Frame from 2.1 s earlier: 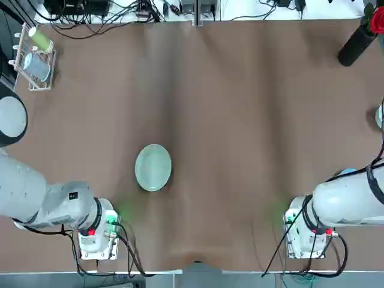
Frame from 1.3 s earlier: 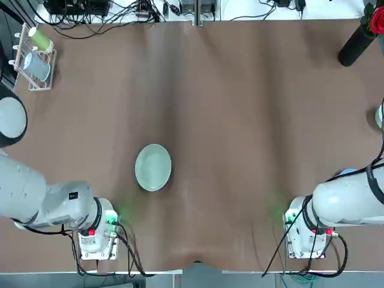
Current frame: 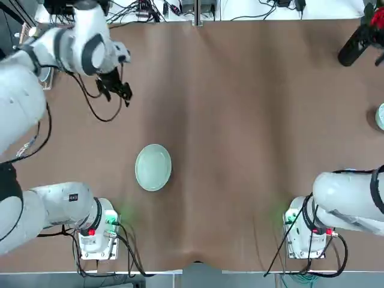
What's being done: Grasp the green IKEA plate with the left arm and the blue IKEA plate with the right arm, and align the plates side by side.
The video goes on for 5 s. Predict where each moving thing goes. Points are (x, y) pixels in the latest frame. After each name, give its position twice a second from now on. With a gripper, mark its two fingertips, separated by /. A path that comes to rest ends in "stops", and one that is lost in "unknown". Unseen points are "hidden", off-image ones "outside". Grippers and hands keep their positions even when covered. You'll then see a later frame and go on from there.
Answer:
green plate: (153, 167) (153, 167) (153, 167) (153, 167) (153, 167) (157, 163) (160, 159) (163, 155) (165, 152) (166, 148) (168, 144)
blue plate: (354, 191) hidden hidden hidden hidden hidden (344, 170) (336, 159) (323, 149) (310, 139) (298, 131)
left gripper: (109, 101)/(127, 107) (128, 117)/(145, 122) (146, 134)/(163, 137) (147, 150)/(164, 153) (148, 156)/(164, 160) (151, 148)/(168, 152) (155, 142)/(171, 146) (157, 139)/(174, 142) (158, 136)/(175, 139) (160, 133)/(177, 135) (161, 129)/(178, 131)
right gripper: (359, 49)/(377, 65) (354, 97)/(370, 111) (349, 145)/(364, 158) (347, 162)/(362, 172) (348, 162)/(361, 173) (335, 156)/(348, 166) (324, 149)/(336, 159) (313, 140)/(323, 151) (301, 131)/(310, 142) (289, 121)/(298, 134) (277, 114)/(285, 127)

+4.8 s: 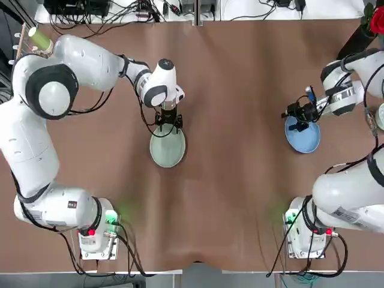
green plate: (167, 146) (169, 140) (171, 135) (171, 128) (173, 123) (176, 113) (180, 106) (183, 105) (185, 101) stops
blue plate: (302, 133) (291, 128) (279, 123) (265, 119) (253, 109) (245, 106) (240, 104) (235, 102) (232, 101) (229, 100) (227, 100)
left gripper: (161, 131)/(178, 133) (162, 126)/(178, 127) (163, 120)/(179, 122) (164, 114)/(180, 114) (166, 109)/(181, 110) (169, 104)/(185, 105) (173, 99)/(189, 100) (178, 95)/(193, 96) (182, 93)/(197, 93) stops
right gripper: (282, 116)/(290, 128) (271, 111)/(278, 124) (259, 105)/(266, 120) (247, 96)/(253, 112) (235, 91)/(239, 106) (228, 86)/(232, 102) (222, 82)/(227, 98) (217, 79)/(221, 96) (213, 78)/(217, 95) (211, 77)/(215, 94) (209, 76)/(212, 93)

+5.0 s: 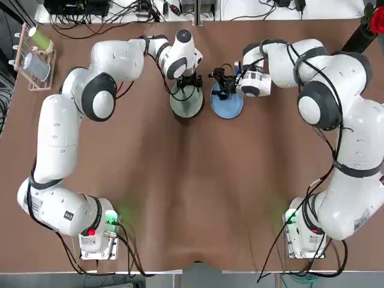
blue plate: (227, 100) (222, 98) (221, 98) (221, 98) (221, 98) (220, 97) stops
right gripper: (209, 76)/(212, 93) (204, 76)/(207, 94) (204, 76)/(207, 93) (203, 75)/(206, 93) (203, 74)/(206, 92) (203, 73)/(206, 91) (203, 73)/(206, 91) (203, 72)/(206, 90) (204, 72)/(207, 90) (205, 70)/(208, 88) (207, 64)/(211, 83)

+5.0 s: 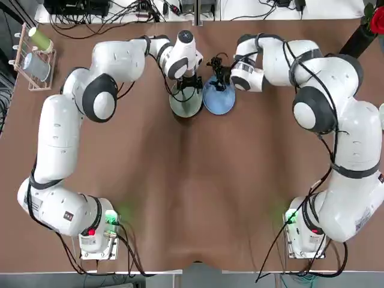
left gripper: (183, 94)/(198, 93) (183, 92)/(198, 91) (182, 91)/(197, 89) (182, 89)/(197, 87) (181, 88)/(196, 86) (181, 86)/(196, 84) (181, 85)/(196, 83) (181, 78)/(196, 77) (173, 65)/(189, 63) (152, 48)/(170, 45) outside
right gripper: (207, 64)/(211, 83) (213, 52)/(219, 69) (219, 40)/(226, 55) (228, 31)/(237, 42) (252, 33)/(260, 37) (276, 35)/(282, 33) (305, 23)/(321, 18) (325, 7)/(347, 5) outside (324, 2)/(347, 0) (324, 2)/(347, 0)

